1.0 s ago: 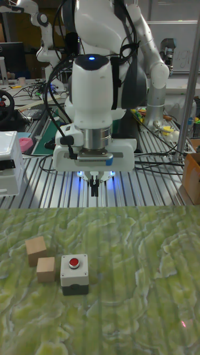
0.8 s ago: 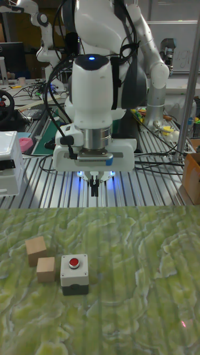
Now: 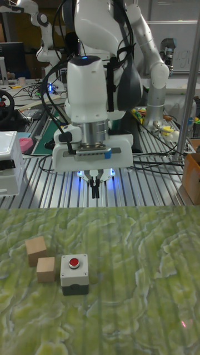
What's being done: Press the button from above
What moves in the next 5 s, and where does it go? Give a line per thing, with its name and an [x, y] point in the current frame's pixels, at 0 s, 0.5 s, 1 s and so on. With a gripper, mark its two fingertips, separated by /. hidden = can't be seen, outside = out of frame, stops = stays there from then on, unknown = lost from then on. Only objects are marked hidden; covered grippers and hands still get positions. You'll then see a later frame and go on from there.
robot gripper: [94, 198]/[98, 197] [95, 199]/[98, 198] [90, 202]/[94, 202] [80, 208]/[84, 208] [79, 208]/[83, 208] [79, 209]/[83, 208] [78, 209]/[82, 208] [78, 208]/[82, 208] [79, 217]/[83, 217] [80, 228]/[84, 228] [81, 239]/[85, 239]

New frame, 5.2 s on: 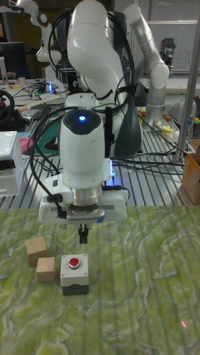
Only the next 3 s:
robot gripper: [82, 243]/[86, 243] [77, 244]/[91, 243] [72, 244]/[96, 243] [67, 245]/[101, 243] [69, 251]/[104, 249] [72, 257]/[107, 256] [75, 264]/[109, 264]

